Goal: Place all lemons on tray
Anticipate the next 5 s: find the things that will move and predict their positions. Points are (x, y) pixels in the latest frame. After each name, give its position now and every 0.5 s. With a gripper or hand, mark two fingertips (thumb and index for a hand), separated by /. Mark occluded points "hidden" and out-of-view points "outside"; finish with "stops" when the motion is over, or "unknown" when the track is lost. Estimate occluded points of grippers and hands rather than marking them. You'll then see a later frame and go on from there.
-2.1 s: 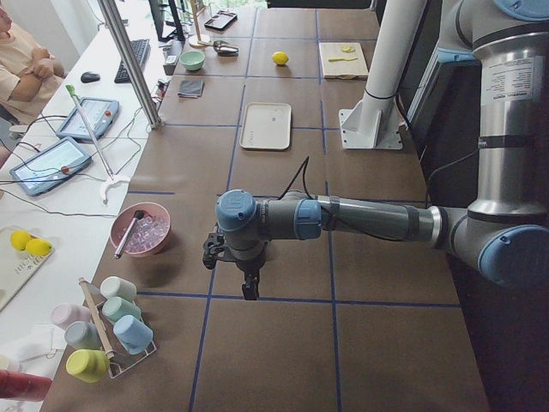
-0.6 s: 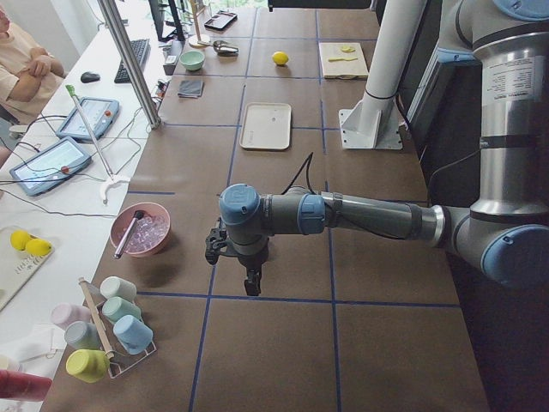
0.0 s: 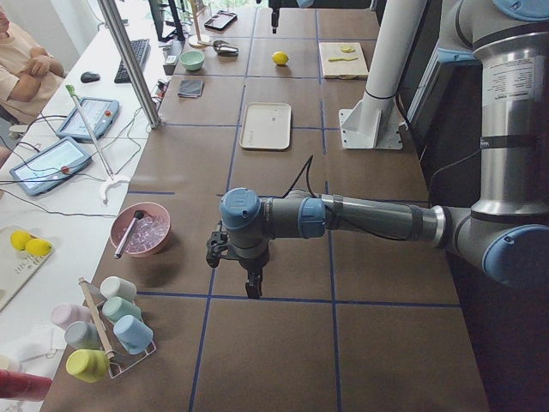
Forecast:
yellow lemon: (280, 58) (280, 58) (280, 58) (280, 59) (279, 60) (275, 67) (272, 78) (269, 93) (267, 106) (269, 111) (270, 111)
robot's right gripper: (275, 36)/(277, 30) (279, 59)/(282, 51) (280, 63)/(283, 54) (279, 65)/(282, 56) (279, 66)/(281, 59) (274, 69)/(276, 63) (268, 89)/(270, 84) (265, 108)/(268, 102) (267, 115)/(269, 108) stops

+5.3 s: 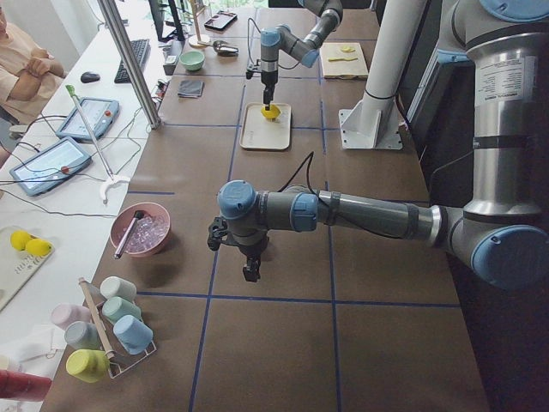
dark green lemon: (256, 242) (256, 242) (256, 242) (256, 242) (256, 242) (256, 242) (256, 242) (254, 233) (251, 203) (259, 164) (267, 126)
hand on the left: (30, 64)/(33, 70) (32, 56)/(35, 61) (34, 52)/(38, 54) (36, 50)/(40, 49) (38, 49)/(43, 45) (38, 49)/(42, 50) (37, 49)/(41, 54) stops
hand on the right: (33, 57)/(28, 65) (36, 50)/(31, 57) (38, 46)/(33, 52) stops
robot's left gripper: (257, 278)/(263, 249) (260, 259)/(264, 233) (259, 255)/(261, 231) (257, 248)/(258, 226) (257, 250)/(258, 229) (256, 250)/(256, 229) (256, 253)/(257, 232) (256, 250)/(256, 234) (247, 207)/(250, 192) (261, 149)/(266, 137) (265, 134)/(270, 124)
robot's right gripper: (268, 113)/(271, 104) (264, 76)/(269, 71) (260, 41)/(264, 38) (263, 35)/(265, 31) stops

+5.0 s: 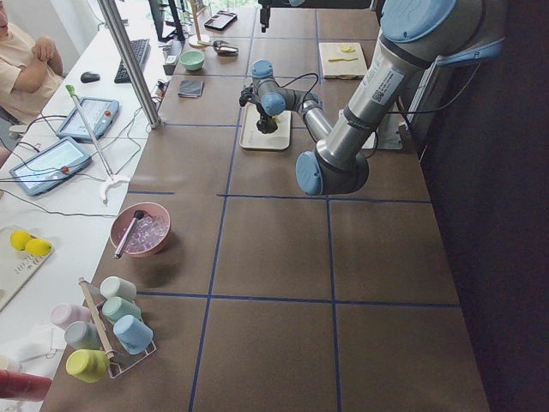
robot's left gripper: (265, 134)/(270, 124) (265, 138)/(270, 128) (266, 137)/(271, 127) (267, 137)/(272, 127) (266, 137)/(272, 123) (262, 128)/(269, 114) (256, 140)/(263, 124) (236, 181)/(249, 164) (208, 269)/(226, 244) (219, 318)/(231, 285) (250, 323)/(254, 289)
robot's right gripper: (264, 36)/(267, 31) (264, 36)/(267, 31) (264, 36)/(267, 31) (264, 36)/(267, 31) (264, 36)/(267, 31) (264, 35)/(267, 31) (262, 29)/(265, 25) (263, 23)/(263, 17) (266, 14)/(265, 8) (269, 9)/(267, 3) (270, 9)/(269, 3)

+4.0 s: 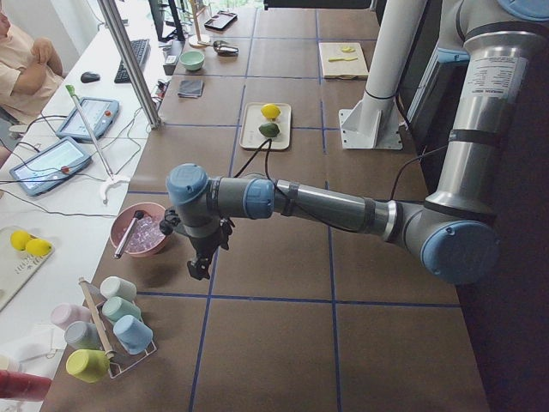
hand on the left: (36, 51)/(39, 57) (36, 50)/(39, 55) (36, 49)/(39, 54) (36, 48)/(39, 53) (36, 47)/(39, 52) (35, 45)/(39, 45) (34, 42)/(39, 37) (33, 42)/(39, 35) (33, 43)/(39, 38) (33, 43)/(40, 40) (32, 44)/(40, 42)
hand on the right: (38, 44)/(33, 51) (38, 43)/(33, 51) (38, 42)/(33, 50) (38, 41)/(33, 49) (38, 40)/(33, 48) (39, 40)/(34, 44) (40, 40)/(35, 38) (40, 40)/(34, 36) (39, 41)/(31, 37) stops
robot's left gripper: (208, 275)/(225, 249) (221, 319)/(232, 286) (252, 322)/(255, 288) (266, 311)/(266, 280) (259, 303)/(264, 273) (255, 301)/(262, 272) (256, 301)/(263, 271) (252, 301)/(259, 270) stops

